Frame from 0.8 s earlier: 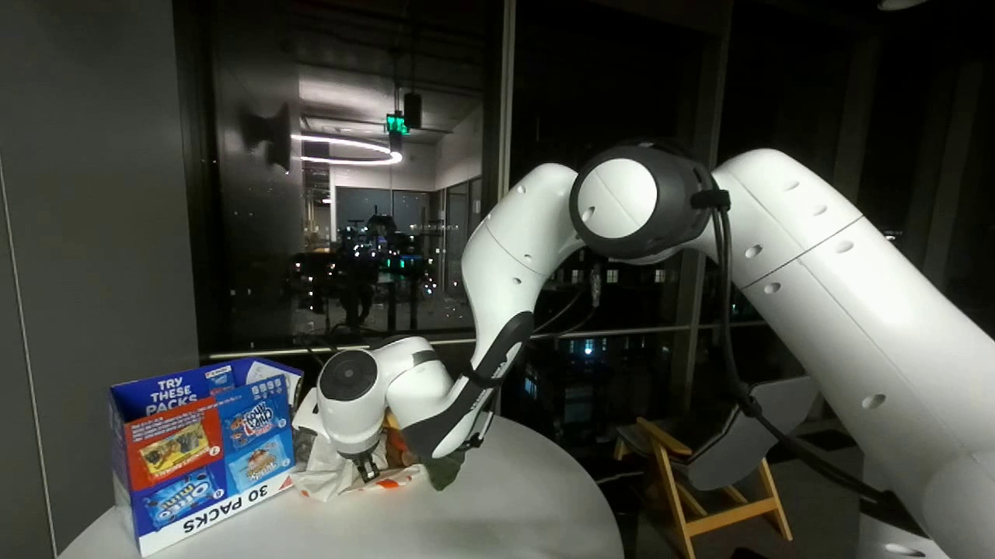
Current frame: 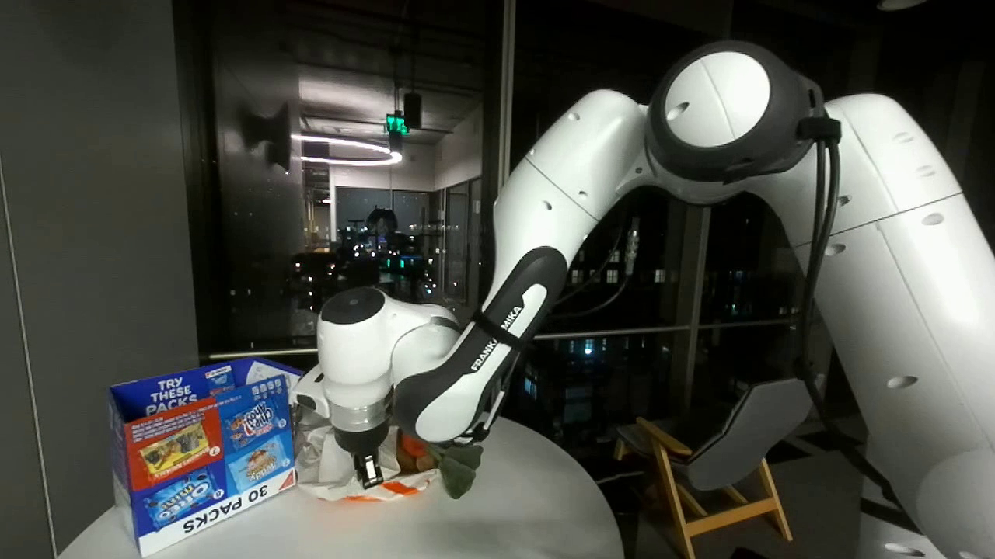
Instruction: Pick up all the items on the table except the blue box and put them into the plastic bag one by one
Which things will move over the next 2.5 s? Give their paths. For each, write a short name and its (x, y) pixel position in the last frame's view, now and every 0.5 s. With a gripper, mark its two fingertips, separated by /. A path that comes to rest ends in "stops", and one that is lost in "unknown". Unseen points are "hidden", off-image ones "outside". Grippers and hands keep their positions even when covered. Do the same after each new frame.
white plastic bag with orange print: (372, 452) (378, 462) (384, 473) (389, 483) stops
orange plush vegetable with green leaves: (438, 458) (445, 471) (452, 485) (457, 497) stops
gripper: (363, 478)/(364, 481) (367, 465)/(368, 469) (376, 480)/(377, 483) (373, 462)/(375, 465) (385, 463)/(393, 483) (395, 446)/(407, 494)

